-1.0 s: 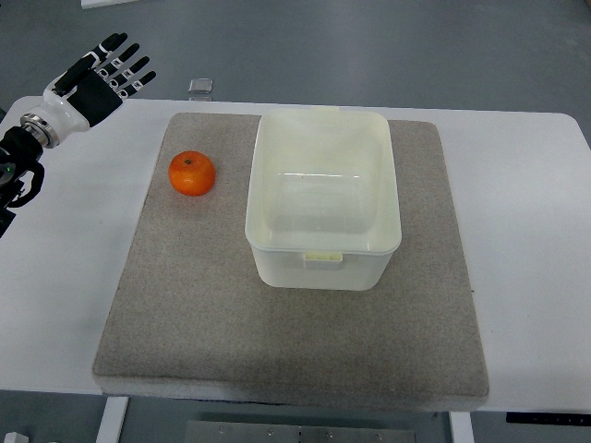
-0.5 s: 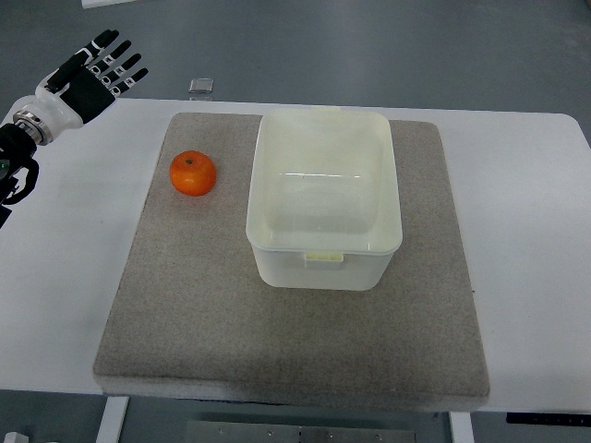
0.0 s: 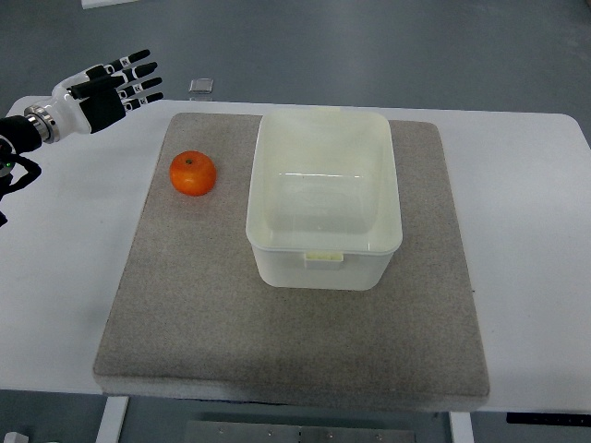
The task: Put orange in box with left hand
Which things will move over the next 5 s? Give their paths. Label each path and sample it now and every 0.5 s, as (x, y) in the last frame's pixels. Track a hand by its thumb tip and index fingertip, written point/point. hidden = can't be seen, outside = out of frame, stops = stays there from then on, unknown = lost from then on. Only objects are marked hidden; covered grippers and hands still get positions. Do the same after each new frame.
orange: (192, 174) (192, 174) (192, 174) (191, 173) (189, 173) (196, 112) (294, 121) (333, 171) (345, 203) (337, 228) (335, 232)
black and white robot hand: (148, 69)/(149, 52) (154, 123)/(157, 68) (170, 166)/(193, 109) (184, 196)/(219, 143) (183, 199)/(212, 161) (190, 143)/(224, 105) (279, 154)/(329, 118) (314, 198)/(363, 171) (319, 208)/(385, 169) (320, 158)/(379, 78) (234, 52)/(247, 9)

